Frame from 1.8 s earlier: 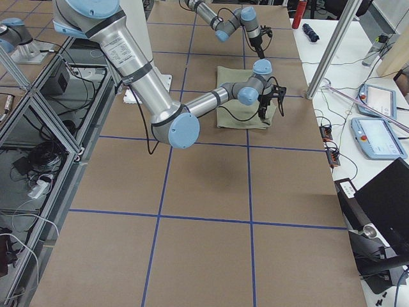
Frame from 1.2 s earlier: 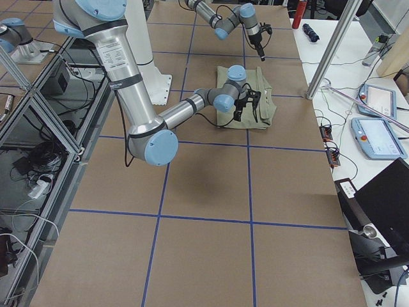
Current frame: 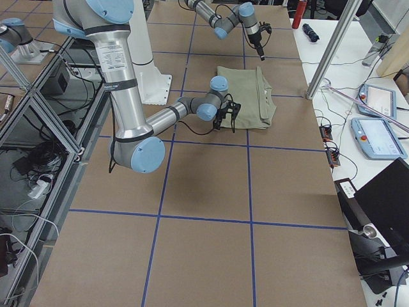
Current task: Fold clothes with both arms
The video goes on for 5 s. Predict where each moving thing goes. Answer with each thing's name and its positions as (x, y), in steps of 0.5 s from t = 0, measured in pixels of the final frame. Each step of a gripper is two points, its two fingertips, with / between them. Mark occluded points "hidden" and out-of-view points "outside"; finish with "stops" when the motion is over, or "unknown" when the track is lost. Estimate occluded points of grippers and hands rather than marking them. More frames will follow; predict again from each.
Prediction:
olive green shirt: (245, 98) (237, 102) (229, 105) (221, 109) (213, 111) (204, 114) stops
robot's left gripper: (260, 55)/(263, 61) (260, 55)/(263, 61) (260, 55)/(263, 61) (259, 54)/(262, 60) (258, 55)/(261, 60) (249, 60)/(251, 66) (227, 65)/(231, 70) (213, 74)/(218, 79) (208, 76)/(213, 81) (209, 78)/(212, 82) (212, 80)/(212, 80)
robot's right gripper: (224, 118)/(218, 129) (220, 123)/(219, 126) (211, 124)/(211, 124) (180, 122)/(180, 122) (158, 120)/(157, 120) (173, 106)/(169, 117) (202, 95)/(196, 110) (211, 91)/(205, 106) stops

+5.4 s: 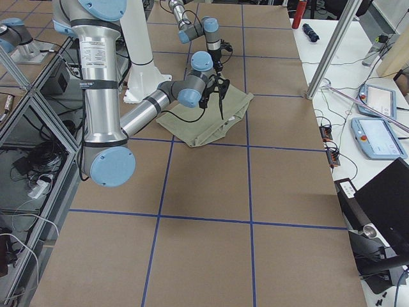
olive green shirt: (206, 113) (218, 107) (229, 101) (238, 97) stops
robot's left gripper: (218, 76)/(219, 77) (235, 69)/(236, 70) (259, 72)/(259, 72) (273, 77)/(274, 77) (275, 76)/(277, 80) (275, 64)/(277, 71) (263, 52)/(264, 59) (253, 44)/(253, 50) stops
robot's right gripper: (212, 91)/(206, 107) (212, 91)/(206, 107) (213, 92)/(207, 107) (214, 93)/(208, 108) (215, 94)/(209, 109) (217, 97)/(211, 112) (220, 98)/(216, 112) (216, 90)/(215, 101) (206, 94)/(208, 105) (201, 100)/(203, 110) (199, 103)/(201, 112)

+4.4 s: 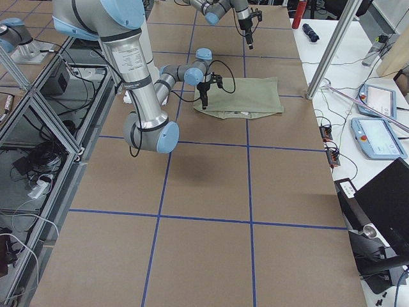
robot's right gripper: (202, 99)/(204, 109) (199, 102)/(202, 112) (199, 106)/(201, 115) (200, 116)/(203, 125) (206, 112)/(209, 122) (216, 101)/(220, 111) (216, 104)/(220, 113) (215, 107)/(219, 116) (214, 108)/(218, 117) (214, 112)/(218, 121) (215, 117)/(218, 127)

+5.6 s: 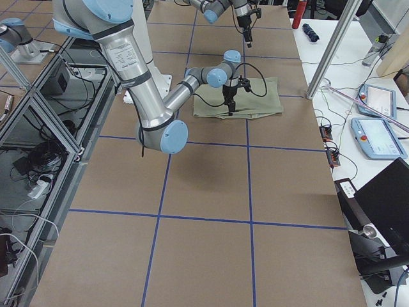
robot's left gripper: (251, 42)/(250, 48) (251, 41)/(250, 46) (251, 41)/(250, 46) (252, 41)/(251, 46) (252, 41)/(251, 47) (251, 42)/(250, 47) (228, 59)/(230, 63) (204, 74)/(208, 79) (199, 75)/(204, 81) (197, 77)/(201, 82) (198, 79)/(200, 82)
robot's right gripper: (228, 105)/(232, 114) (240, 104)/(244, 113) (247, 108)/(252, 117) (251, 111)/(256, 120) (255, 119)/(261, 129) (257, 108)/(263, 118) (250, 97)/(256, 108) (233, 93)/(237, 104) (228, 93)/(231, 105) stops

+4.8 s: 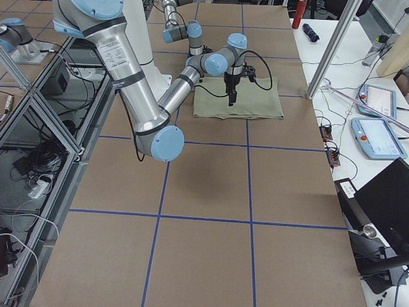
robot's left gripper: (197, 78)/(200, 82) (199, 80)/(199, 81) (197, 76)/(197, 77) (196, 75)/(196, 75) stops
robot's right gripper: (228, 93)/(230, 105) (227, 93)/(230, 105) (221, 91)/(222, 103) (203, 89)/(200, 100) (196, 93)/(190, 102) (197, 97)/(187, 105) (197, 102)/(188, 110) (196, 104)/(186, 112) (195, 105)/(186, 112) (193, 108)/(188, 112) (192, 108)/(189, 110)

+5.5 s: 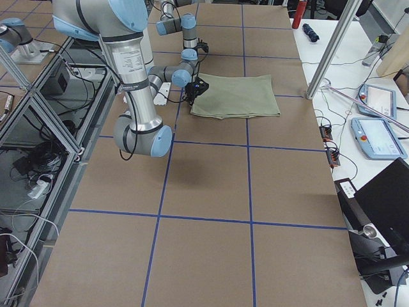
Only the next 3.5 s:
olive green shirt: (234, 96) (231, 95) (228, 95) (225, 95) (228, 95) (233, 95) (236, 95) (238, 96)
robot's left gripper: (193, 76)/(194, 77) (193, 76)/(193, 76) (184, 71)/(185, 71) (182, 66)/(183, 67) (205, 64)/(205, 65) (223, 68)/(224, 68) (235, 69)/(235, 69) (245, 71)/(245, 71)
robot's right gripper: (192, 105)/(192, 105) (192, 102)/(191, 102) (183, 90)/(183, 91) (188, 87)/(187, 87) (210, 89)/(209, 89) (228, 92)/(228, 92) (240, 95)/(240, 95) (248, 97)/(248, 97)

